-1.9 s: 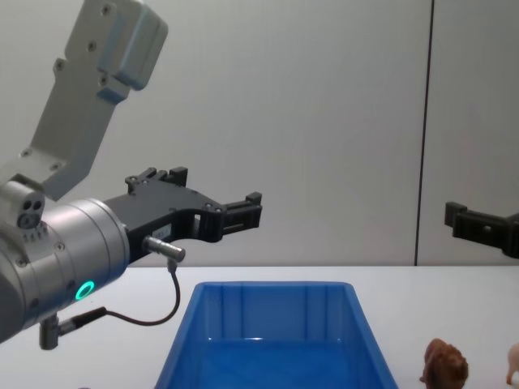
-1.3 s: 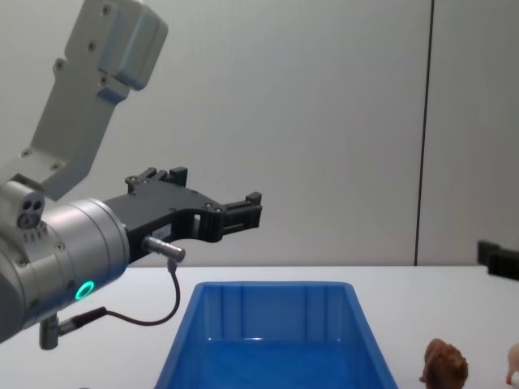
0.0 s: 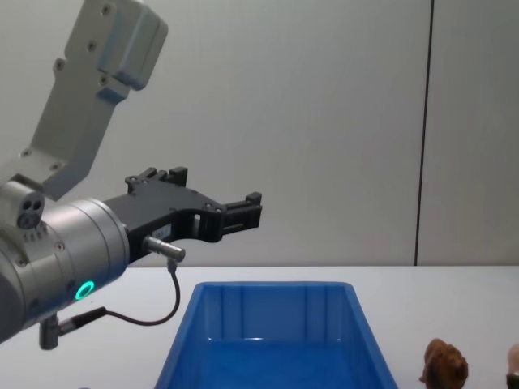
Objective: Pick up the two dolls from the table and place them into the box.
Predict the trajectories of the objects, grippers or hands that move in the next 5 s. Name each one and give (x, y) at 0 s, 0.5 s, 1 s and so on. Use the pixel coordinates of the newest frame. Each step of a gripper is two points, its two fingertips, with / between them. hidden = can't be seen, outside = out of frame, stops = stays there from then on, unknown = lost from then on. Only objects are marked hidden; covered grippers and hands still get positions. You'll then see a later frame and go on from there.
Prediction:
pink toy pig: (516, 362) (515, 350) (508, 320) (471, 255) (392, 230) (332, 296) (272, 361) (248, 387) stops
right gripper: (511, 382)/(517, 365) outside outside (466, 278)/(505, 267) (397, 240)/(442, 227) (368, 246)/(419, 229) (340, 252)/(397, 231) (353, 281)/(414, 258) (394, 326)/(457, 301) (421, 361)/(479, 337) (424, 379)/(468, 363)

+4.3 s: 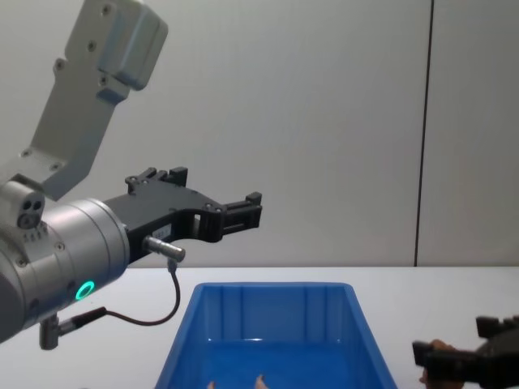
brown toy lion: (444, 369) (444, 369) (435, 345) (420, 305) (354, 335) (293, 374) (295, 381) stops
left gripper: (180, 174)/(255, 199) (180, 174)/(255, 199) (180, 174)/(255, 199) (180, 174)/(255, 199) (180, 174)/(255, 199) (180, 174)/(255, 199) (180, 174)/(254, 200) (179, 175)/(254, 201) (120, 219)/(199, 245) (73, 272)/(154, 297) (49, 333)/(131, 356)
right gripper: (419, 353)/(483, 327) (423, 372)/(472, 353) (417, 355)/(461, 339) (405, 314)/(448, 300) (348, 281)/(394, 265) (297, 256)/(347, 237) (324, 256)/(382, 233) (384, 249)/(441, 228) (398, 247)/(456, 226) (408, 245)/(466, 225) (410, 245)/(468, 224)

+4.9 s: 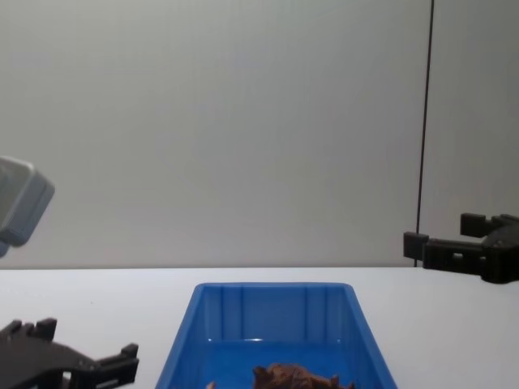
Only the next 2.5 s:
blue toy figure: hidden hidden (88, 387) (109, 363) (165, 290) (217, 236)
left gripper: (48, 326)/(131, 351) (55, 364)/(132, 375) (67, 387)/(127, 387) (93, 358)/(135, 362) (150, 274)/(195, 288) (200, 220)/(247, 237)

